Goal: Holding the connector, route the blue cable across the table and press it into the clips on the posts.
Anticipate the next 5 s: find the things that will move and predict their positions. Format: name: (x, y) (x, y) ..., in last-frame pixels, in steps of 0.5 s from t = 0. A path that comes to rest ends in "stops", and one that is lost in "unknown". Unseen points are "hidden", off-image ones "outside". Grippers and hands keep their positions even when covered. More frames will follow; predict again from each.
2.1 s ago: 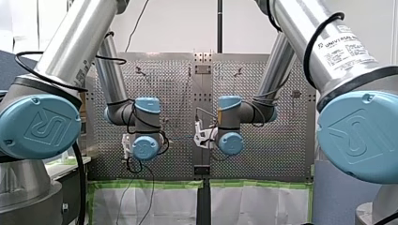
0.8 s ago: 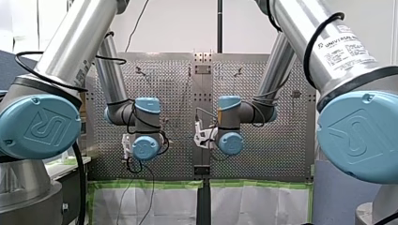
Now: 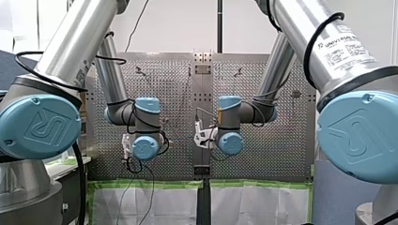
blue cable with connector: (151, 169) (151, 169) (151, 169) (151, 169) (151, 171) (151, 173) (151, 174) (153, 173) (144, 167) (134, 157) (132, 147)
robot's left gripper: (162, 136) (162, 136) (162, 136) (162, 136) (161, 138) (160, 142) (160, 142) (160, 142) (151, 134) (141, 118) (138, 112)
robot's right gripper: (213, 134) (213, 134) (213, 134) (213, 134) (213, 134) (213, 134) (221, 140) (226, 164) (209, 155) (192, 131) (183, 100)

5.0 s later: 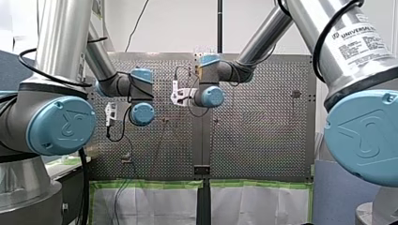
blue cable with connector: (132, 147) (133, 140) (128, 132) (124, 124) (129, 124) (131, 123) (122, 120) (122, 120) (122, 119) (119, 119) (118, 119)
robot's left gripper: (138, 112) (139, 109) (132, 99) (130, 79) (136, 79) (136, 78) (127, 74) (129, 71) (127, 69) (128, 70) (130, 71)
robot's right gripper: (183, 100) (180, 77) (172, 75) (172, 69) (169, 70) (169, 71) (169, 67) (168, 67) (168, 72) (170, 69) (175, 70)

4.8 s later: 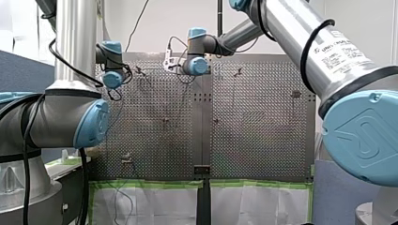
blue cable with connector: (118, 119) (118, 119) (120, 120) (124, 120) (126, 119) stops
robot's left gripper: (129, 69) (130, 77) (125, 82) (119, 87) (124, 89) (128, 78) (137, 63) (144, 66) (149, 66) (153, 67) (153, 78)

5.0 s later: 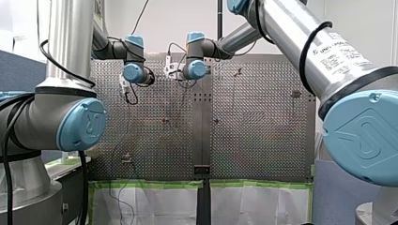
robot's left gripper: (153, 78) (150, 78) (149, 84) (150, 92) (152, 108) (155, 116) (157, 122) (157, 123) (157, 122) (154, 117) (154, 113)
robot's right gripper: (176, 77) (176, 77) (177, 81) (180, 94) (183, 107) (183, 115) (185, 119) (189, 119) (192, 119) (195, 118) (197, 116)

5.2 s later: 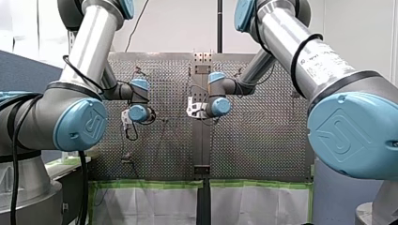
robot's left gripper: (152, 114) (148, 124) (152, 128) (154, 118) (167, 113) (180, 116) (179, 119) (180, 118) (177, 128) (177, 127) (179, 123)

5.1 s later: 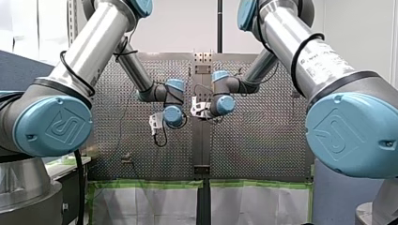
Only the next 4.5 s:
robot's left gripper: (179, 121) (177, 111) (179, 98) (178, 81) (177, 58) (178, 68) (180, 70) (181, 72) (183, 78) (180, 81)
robot's right gripper: (200, 117) (202, 107) (205, 98) (206, 78) (209, 60) (212, 66) (212, 68) (216, 72) (220, 73) (224, 73)

